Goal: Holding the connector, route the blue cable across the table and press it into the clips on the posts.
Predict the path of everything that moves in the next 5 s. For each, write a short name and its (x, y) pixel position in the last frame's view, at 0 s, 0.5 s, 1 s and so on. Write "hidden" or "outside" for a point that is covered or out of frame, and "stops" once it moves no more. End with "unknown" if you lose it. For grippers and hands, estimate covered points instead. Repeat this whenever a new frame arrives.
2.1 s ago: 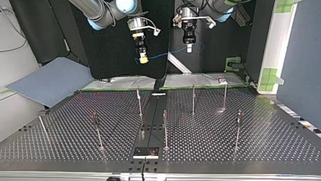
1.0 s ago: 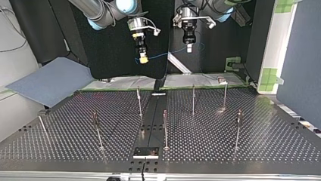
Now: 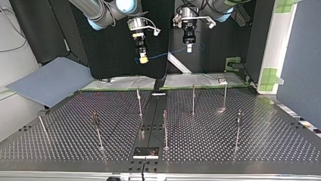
blue cable with connector: (183, 49) (183, 49) (183, 49) (183, 49) (183, 49) (183, 49) (183, 49) (186, 47) (186, 46) (191, 53) (196, 62)
robot's left gripper: (189, 51) (189, 51) (189, 51) (189, 51) (189, 51) (189, 51) (190, 51) (195, 51) (195, 49) (202, 53) (212, 64)
robot's right gripper: (144, 60) (144, 60) (144, 60) (144, 60) (144, 60) (144, 60) (144, 60) (148, 55) (148, 54) (153, 65) (158, 74)

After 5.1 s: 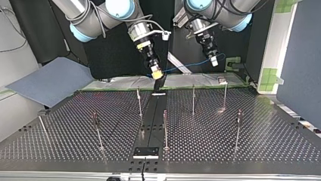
blue cable with connector: (197, 64) (201, 67) (205, 70) (209, 76) (212, 82) (214, 88) (218, 96) (222, 103) (224, 110) (227, 117) (228, 120)
robot's left gripper: (215, 65) (223, 70) (231, 75) (241, 83) (249, 94) (243, 98) (253, 105) (256, 111) (258, 118) (260, 126) (260, 127)
robot's right gripper: (158, 74) (163, 73) (171, 75) (175, 81) (180, 84) (185, 91) (190, 100) (196, 108) (199, 118) (199, 131) (197, 134)

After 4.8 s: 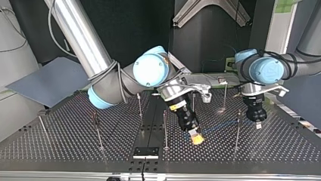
robot's left gripper: (259, 128) (259, 124) (256, 117) (251, 106) (248, 97) (244, 97) (231, 100) (227, 110) (225, 121) (225, 126) (227, 125)
robot's right gripper: (197, 136) (194, 127) (190, 125) (187, 124) stops

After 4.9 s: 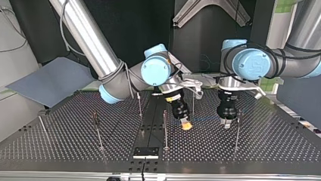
blue cable with connector: (225, 118) (224, 115) (224, 104) (225, 96) (223, 89) (222, 87) (221, 89) (219, 92) (218, 95) (217, 99) (217, 98)
robot's left gripper: (226, 125) (229, 122) (225, 108) (217, 93) (211, 80) (208, 82) (208, 84) (210, 91) (211, 100) (215, 109) (211, 104)
robot's right gripper: (187, 122) (187, 121) (183, 107) (180, 95) (176, 87) (174, 80) (171, 87) (168, 88) (163, 93) (158, 97) (158, 97)

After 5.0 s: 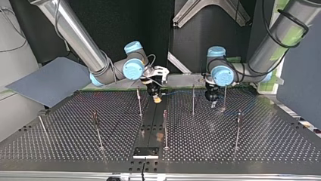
blue cable with connector: (217, 98) (215, 94) (213, 92) (212, 92) (211, 92) (211, 92) (211, 92) (211, 92) (211, 92) (208, 92) (204, 90)
robot's left gripper: (211, 104) (208, 95) (203, 87) (198, 78) (182, 80) (179, 85) (178, 92) (179, 96) (179, 96) (179, 98) (182, 102)
robot's right gripper: (158, 97) (157, 94) (156, 93) (154, 93) (151, 94) (151, 94) (151, 94) (150, 95) (150, 95) (146, 101) (136, 106)

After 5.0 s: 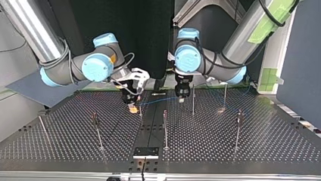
blue cable with connector: (204, 90) (198, 95) (196, 100) (195, 106) (192, 113) (191, 117) (190, 114) (188, 106) (185, 101) (182, 99) (181, 99)
robot's left gripper: (182, 102) (181, 108) (182, 115) (181, 121) (181, 130) (184, 136) (184, 129) (184, 117) (181, 109) (171, 108) (150, 101)
robot's right gripper: (136, 106) (130, 110) (132, 110) (130, 113) (123, 120) (120, 124) (119, 124) (120, 123) (119, 124) (116, 124) (115, 125)

